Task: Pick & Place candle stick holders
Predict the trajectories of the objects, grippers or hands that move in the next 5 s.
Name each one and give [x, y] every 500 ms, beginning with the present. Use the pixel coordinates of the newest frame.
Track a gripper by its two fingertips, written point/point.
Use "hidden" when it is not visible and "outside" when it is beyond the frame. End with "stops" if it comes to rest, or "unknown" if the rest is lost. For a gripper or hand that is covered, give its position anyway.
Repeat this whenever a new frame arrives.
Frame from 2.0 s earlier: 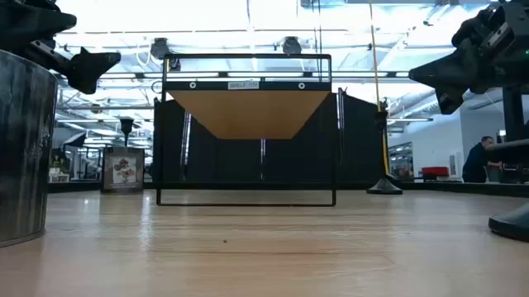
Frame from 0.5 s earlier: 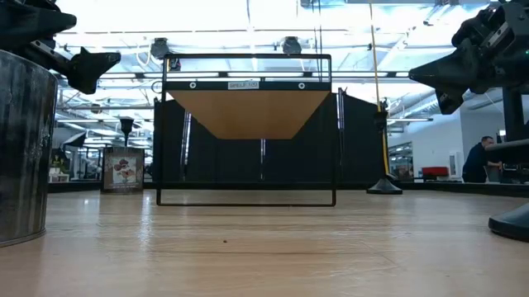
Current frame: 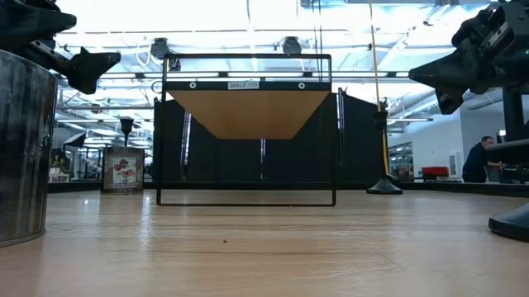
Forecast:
robot's left gripper: [118, 55]/[71, 20] [118, 55]/[71, 20] [118, 55]/[71, 20] [119, 39]/outside [128, 44]/outside [152, 23]/outside outside [185, 38]/[207, 10] [139, 76]/[169, 69] [134, 104]/[164, 101] [133, 112]/[161, 109]

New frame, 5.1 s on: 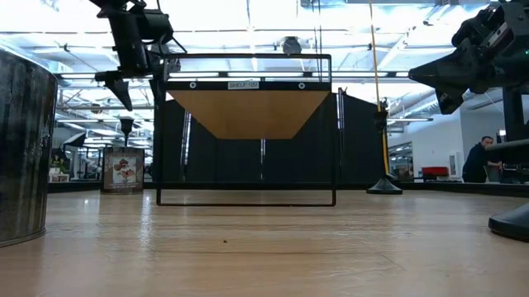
black candlestick holder: [126, 155] [126, 155] [126, 155] [126, 155] [126, 155] [126, 155] [126, 155] [128, 155] [138, 145] [165, 102] [192, 67]
robot's left gripper: [132, 112]/[160, 109] [130, 111]/[160, 109] [131, 111]/[161, 109] [129, 112]/[159, 110] [130, 124]/[159, 124] [130, 131]/[157, 133] [130, 130]/[142, 132] [134, 129]/[136, 130] [137, 115]/[137, 115] [150, 71]/[150, 71] [172, 30]/[172, 30]

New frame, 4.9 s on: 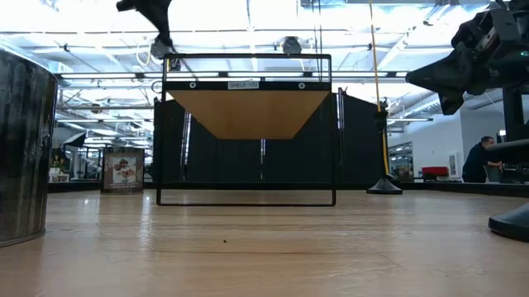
black candlestick holder: [187, 68] [214, 63] [219, 74] [217, 76] [216, 77] [218, 81] [218, 84] [216, 85] [214, 86] [198, 119] [177, 161]
robot's left gripper: [168, 36]/[168, 36] [195, 32]/[195, 32] [206, 48]/[206, 48] [206, 50]/[206, 50] [206, 51]/[206, 51] [211, 58]/[211, 58] [209, 58]/[210, 58] [210, 59]/[210, 59] [214, 58]/[216, 57] [213, 57]/[217, 57] [207, 44]/[208, 43]

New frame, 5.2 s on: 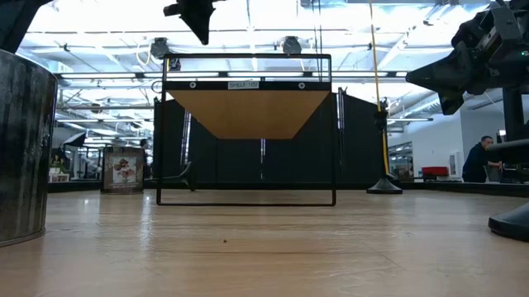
robot's left gripper: [205, 45]/[205, 45] [188, 58]/[189, 58] [168, 86]/[172, 86] [152, 127]/[159, 128] [163, 132]/[172, 132] [144, 140]/[156, 141] [138, 150]/[151, 152] [135, 148]/[148, 150] [136, 148]/[144, 151] [134, 148]/[145, 152] [138, 151]/[152, 154]

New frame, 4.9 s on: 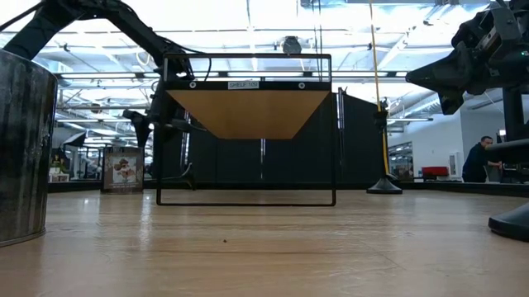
robot's left gripper: [138, 151]/[152, 154] [134, 149]/[148, 152] [140, 147]/[157, 150] [150, 154]/[168, 156] [158, 165]/[177, 164] [171, 167]/[188, 164] [163, 167]/[179, 167] [152, 165]/[168, 167] [157, 164]/[171, 167] [151, 164]/[164, 168] [142, 174]/[155, 178]

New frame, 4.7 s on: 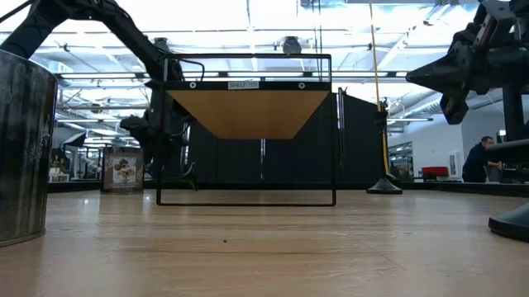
robot's left gripper: [144, 165]/[158, 169] [147, 177]/[160, 180] [153, 163]/[164, 164] [155, 172]/[166, 173] [143, 180]/[155, 182] [146, 182]/[157, 182] [141, 181]/[154, 181] [146, 181]/[151, 181] [151, 180]/[151, 180] [148, 181]/[150, 181] [144, 189]/[152, 189]

